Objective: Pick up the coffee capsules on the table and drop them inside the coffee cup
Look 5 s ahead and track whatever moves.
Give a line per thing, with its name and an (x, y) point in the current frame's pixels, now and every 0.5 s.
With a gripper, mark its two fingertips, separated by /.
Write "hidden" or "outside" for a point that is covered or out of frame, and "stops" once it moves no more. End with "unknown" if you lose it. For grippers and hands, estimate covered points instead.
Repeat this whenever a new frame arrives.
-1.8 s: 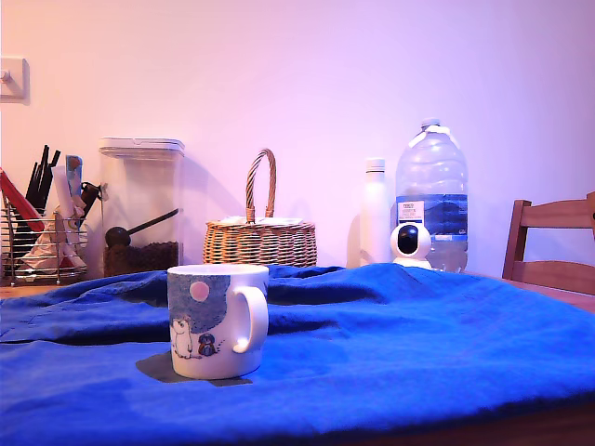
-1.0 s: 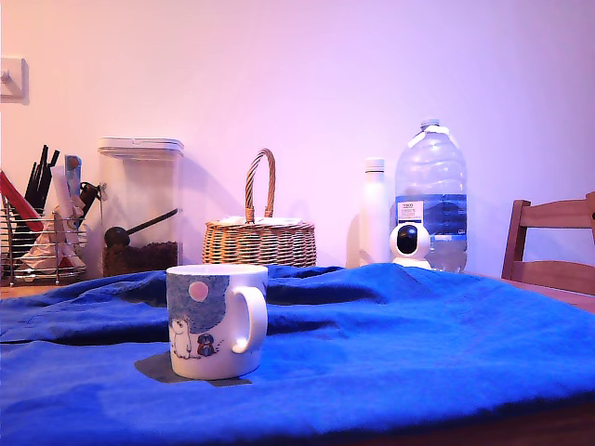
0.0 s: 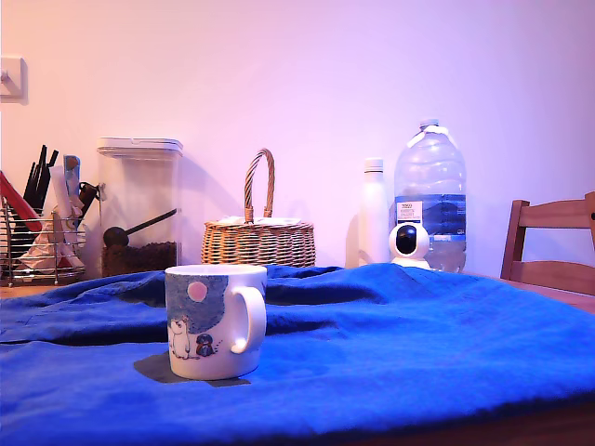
gripper: outside outside outside/(5, 220) outside/(33, 242) (9, 264)/(50, 259) (39, 289)/(77, 284) (97, 295)/(130, 292) (122, 295)/(154, 293) (126, 291)/(157, 289) (146, 299)/(176, 299) (165, 306)/(194, 306)

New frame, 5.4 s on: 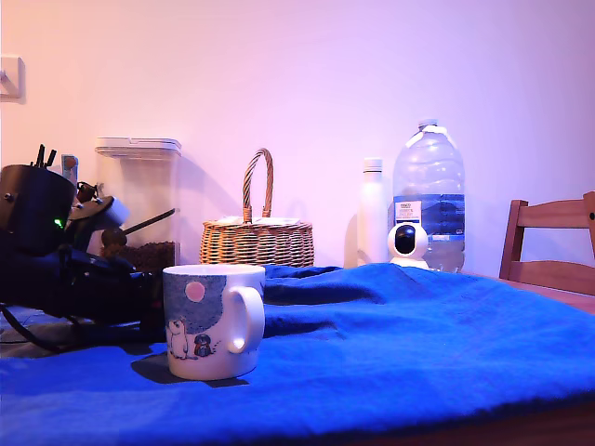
blue coffee capsule: hidden hidden hidden hidden (183, 255) (152, 236) (136, 223) (132, 216) (162, 213) (185, 227) (209, 241)
gripper: (177, 312)/(205, 312) (182, 314)/(201, 314) (186, 311)/(198, 311) (190, 303)/(201, 302) (183, 261)/(195, 259) (151, 246)/(163, 242) (124, 239)/(137, 234) (131, 230)/(143, 224) (165, 229)/(178, 222) (219, 204)/(234, 198) (219, 251)/(234, 247)

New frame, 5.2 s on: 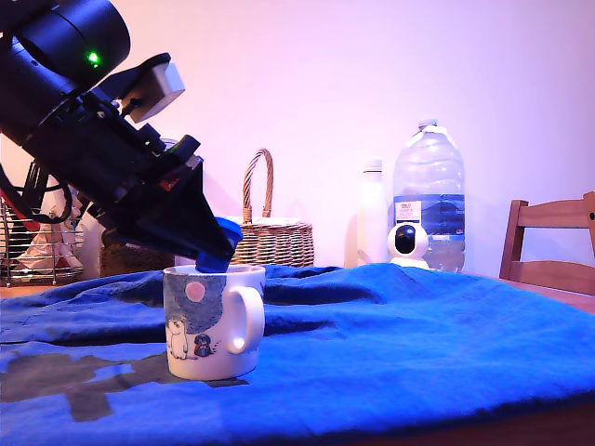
gripper: (215, 258)/(230, 255) (208, 264)/(232, 259) (202, 264)/(238, 256) (217, 248)/(224, 247) (198, 165)/(198, 165) (161, 131)/(161, 131) (143, 142)/(143, 142) (140, 142)/(140, 142) (118, 150)/(118, 150) (65, 203)/(66, 203) (39, 234)/(39, 234)

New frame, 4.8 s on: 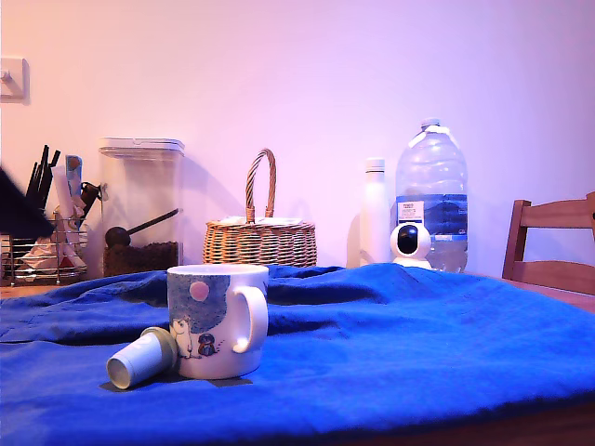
pale green coffee capsule: (142, 358) (142, 358) (142, 358) (142, 358) (142, 358) (142, 358) (142, 358) (142, 358) (140, 358) (136, 335) (131, 277)
gripper: (41, 232)/(41, 232) (39, 234)/(39, 234) (39, 224)/(66, 214) (60, 249)/(107, 236) (91, 294)/(138, 287) (107, 336)/(154, 333) (119, 357)/(167, 355) (114, 365)/(162, 365) (133, 367)/(153, 368) (120, 362)/(140, 363) (108, 288)/(129, 288)

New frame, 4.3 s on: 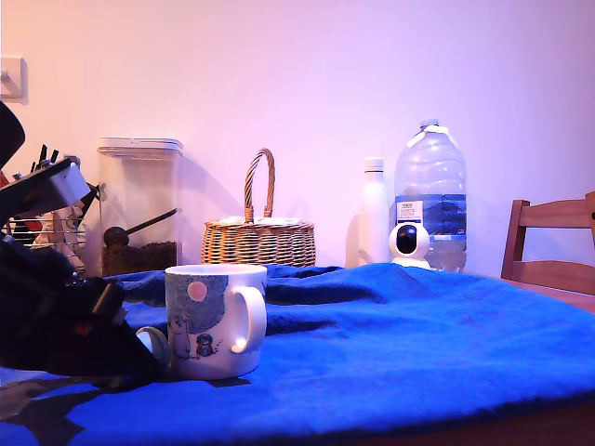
pale green coffee capsule: (138, 358) (133, 300) (128, 242) (184, 209) (202, 225) (214, 251) (212, 255) hidden hidden hidden hidden
gripper: (129, 371)/(150, 372) (100, 336)/(122, 337) (120, 253)/(141, 250) (180, 220)/(199, 214) (201, 243)/(220, 236) (208, 268)/(227, 262) (207, 269)/(232, 261) (207, 269)/(234, 260) (217, 218)/(217, 218) (196, 163)/(196, 163) (103, 196)/(103, 196)

